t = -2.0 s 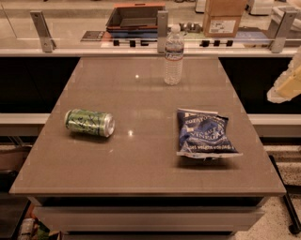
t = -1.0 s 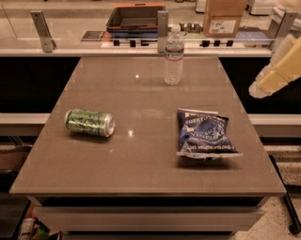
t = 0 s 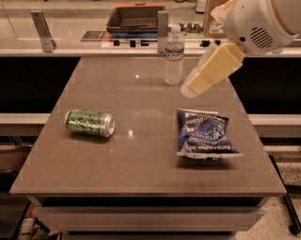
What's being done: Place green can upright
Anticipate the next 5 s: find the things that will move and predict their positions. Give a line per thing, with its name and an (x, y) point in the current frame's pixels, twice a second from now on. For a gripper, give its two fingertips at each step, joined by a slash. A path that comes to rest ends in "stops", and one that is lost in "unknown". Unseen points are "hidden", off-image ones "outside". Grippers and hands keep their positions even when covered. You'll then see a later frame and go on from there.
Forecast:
robot gripper: (185, 95)/(184, 88) (157, 98)/(157, 91) (133, 103)/(135, 94) (116, 108)/(118, 97) (108, 115)/(112, 100) (101, 119)/(105, 102) (95, 120)/(100, 103) (93, 128)/(98, 107) (88, 137)/(94, 112) (81, 141)/(87, 113) (71, 142)/(79, 114)

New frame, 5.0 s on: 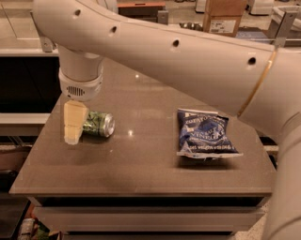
green can: (90, 123) (92, 121) (94, 119) (96, 117) (98, 117) (100, 114) (99, 108) (94, 102) (87, 100) (79, 100) (71, 100)
robot gripper: (71, 142)/(79, 114) (80, 137)/(86, 114) (88, 133)/(92, 114) (94, 130)/(97, 114) (96, 129)/(99, 114) (98, 126)/(100, 111) (99, 120)/(101, 105) (95, 115)/(96, 99) (88, 113)/(88, 95) (80, 114)/(80, 91) (73, 115)/(71, 88)

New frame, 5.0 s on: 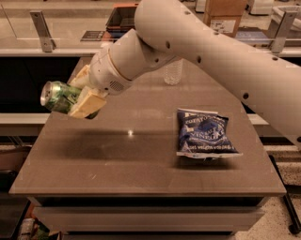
green can: (71, 100) (69, 100) (71, 102) (73, 103) (74, 105) (77, 105) (78, 104) (78, 104) (76, 104) stops
robot gripper: (73, 115)/(71, 88) (70, 116)/(70, 88) (70, 117)/(74, 90) (71, 118)/(77, 93) (70, 120)/(79, 95) (72, 120)/(82, 97) (73, 119)/(83, 96) (71, 118)/(83, 96) (69, 117)/(81, 96) (67, 116)/(79, 96) (66, 117)/(78, 97)

